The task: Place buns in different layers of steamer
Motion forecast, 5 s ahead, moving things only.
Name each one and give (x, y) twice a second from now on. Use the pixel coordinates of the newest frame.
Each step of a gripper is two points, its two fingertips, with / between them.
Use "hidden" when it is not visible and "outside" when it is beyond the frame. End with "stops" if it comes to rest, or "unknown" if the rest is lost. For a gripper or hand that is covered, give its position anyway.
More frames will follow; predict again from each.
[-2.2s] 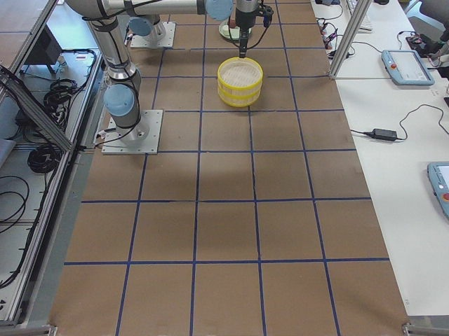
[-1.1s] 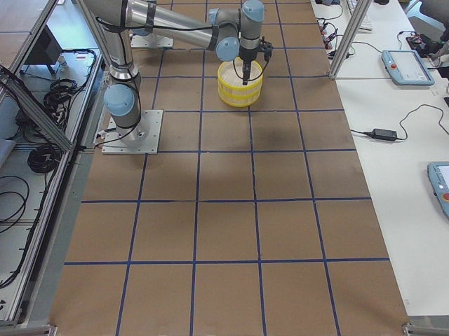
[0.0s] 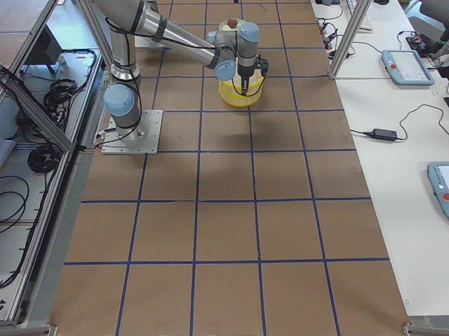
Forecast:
yellow upper steamer layer: (241, 76) (243, 72) (246, 69) (246, 60) (246, 50) (246, 65) (246, 81) stops
robot's left gripper: outside/(236, 2) outside/(236, 2) outside/(236, 2) (235, 3)/(236, 13) (232, 14)/(232, 23) (229, 23)/(227, 31) (228, 24)/(226, 31) (226, 25)/(224, 32) (227, 25)/(227, 27) (238, 17)/(238, 18) (245, 44)/(245, 45)
robot's right gripper: (244, 92)/(244, 95) (245, 90)/(245, 92) (245, 87)/(245, 88) (245, 74)/(245, 75) (244, 66)/(243, 68) (247, 90)/(247, 92) (244, 99)/(244, 101) stops

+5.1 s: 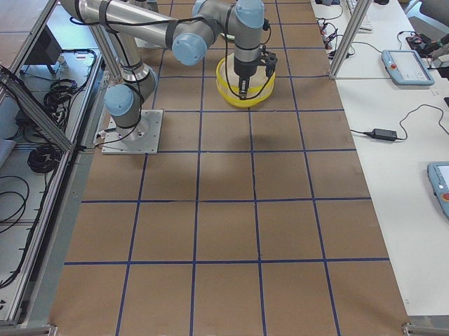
yellow upper steamer layer: (246, 81) (245, 80) (245, 80) (245, 80) (244, 75) (243, 69) (243, 67) (243, 71) (242, 74) stops
robot's left gripper: (244, 56)/(244, 56) (240, 72)/(241, 73) (241, 73)/(244, 77) (242, 71)/(247, 75) (248, 54)/(251, 61) (252, 27)/(255, 36) (244, 14)/(245, 22) (242, 10)/(242, 18) stops
robot's right gripper: (243, 97)/(243, 99) (243, 97)/(243, 99) (243, 97)/(243, 99) (243, 97)/(243, 99) (243, 92)/(242, 95) (243, 84)/(243, 85) (240, 83)/(240, 85) (241, 87)/(241, 88) (239, 88)/(239, 90) (241, 90)/(241, 91) (242, 92)/(242, 94)

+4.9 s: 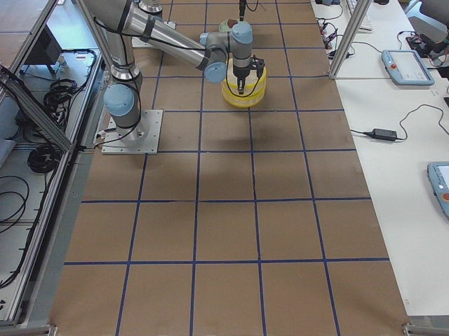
robot's left gripper: (241, 12)/(241, 20) (241, 12)/(241, 20) (241, 12)/(241, 20) (241, 12)/(241, 20) (240, 13)/(240, 21) (234, 14)/(233, 21) (232, 18)/(231, 25) (231, 22)/(230, 25) (236, 20)/(236, 21) (251, 20)/(251, 21) (245, 38)/(245, 38)
robot's right gripper: (242, 92)/(241, 93) (243, 93)/(242, 94) (242, 92)/(242, 95) (243, 89)/(242, 96) (250, 83)/(249, 92) (250, 64)/(249, 76) (240, 53)/(238, 67) stops

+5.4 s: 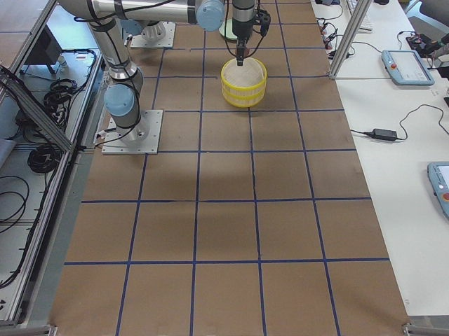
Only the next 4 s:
robot's left gripper: (241, 51)/(241, 52) (245, 62)/(246, 62) (244, 62)/(246, 64) (244, 56)/(248, 60) (244, 31)/(250, 36) outside outside outside outside

